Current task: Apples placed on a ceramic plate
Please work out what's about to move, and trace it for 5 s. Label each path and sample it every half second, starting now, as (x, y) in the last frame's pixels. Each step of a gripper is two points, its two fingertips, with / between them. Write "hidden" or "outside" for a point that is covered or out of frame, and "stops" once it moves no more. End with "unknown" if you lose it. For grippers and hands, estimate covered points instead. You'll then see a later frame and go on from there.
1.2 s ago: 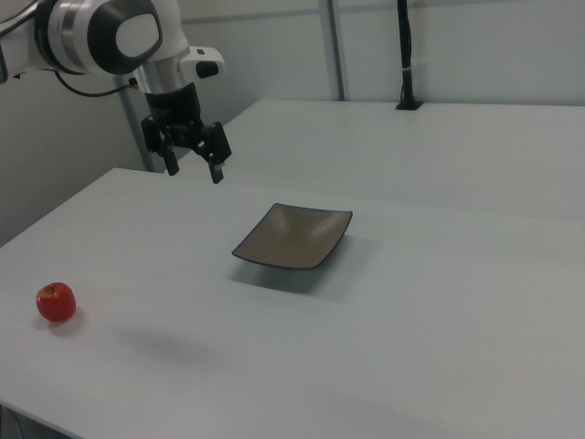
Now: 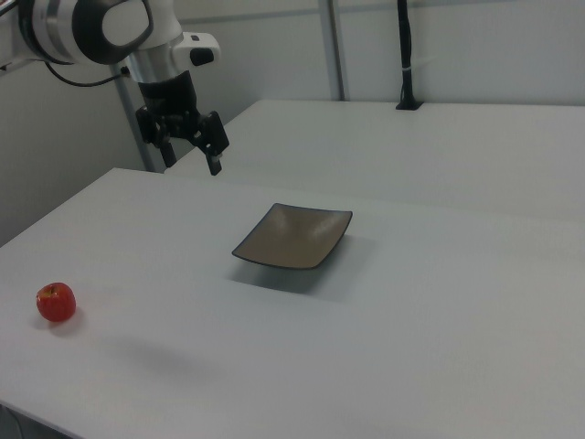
red apple: (56, 302) (56, 302) (56, 302) (56, 302) (56, 302) (56, 302) (57, 302) (58, 302) (58, 297) (69, 239) (105, 196)
gripper: (215, 172)/(174, 166) (147, 156)/(103, 152) (53, 184)/(8, 181) (38, 232)/outside (53, 275)/(10, 274) (66, 292)/(25, 293) (73, 303)/(34, 308) (71, 311)/(43, 316) (70, 309)/(43, 314) (72, 261)/(46, 265) (111, 193)/(86, 192)

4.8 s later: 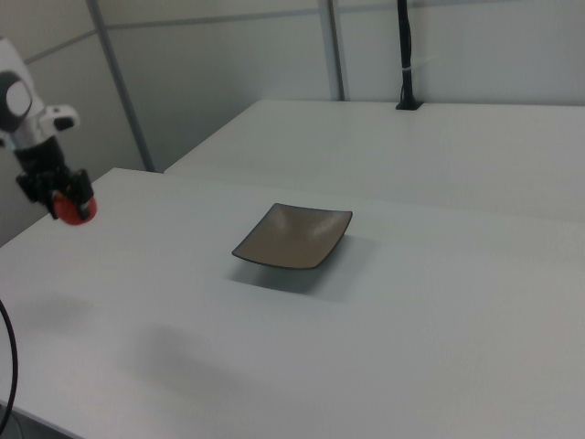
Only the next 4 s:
red apple: (75, 205) (149, 183) (209, 175) (241, 196) (273, 217) (292, 230) stops
gripper: (86, 218)/(60, 219) (148, 182)/(123, 180) (239, 187)/(213, 185) (287, 219)/(261, 219) (302, 241)/(277, 240) (308, 236)/(272, 235) (279, 189)/(245, 183) (210, 148)/(178, 140) (177, 167)/(142, 154)

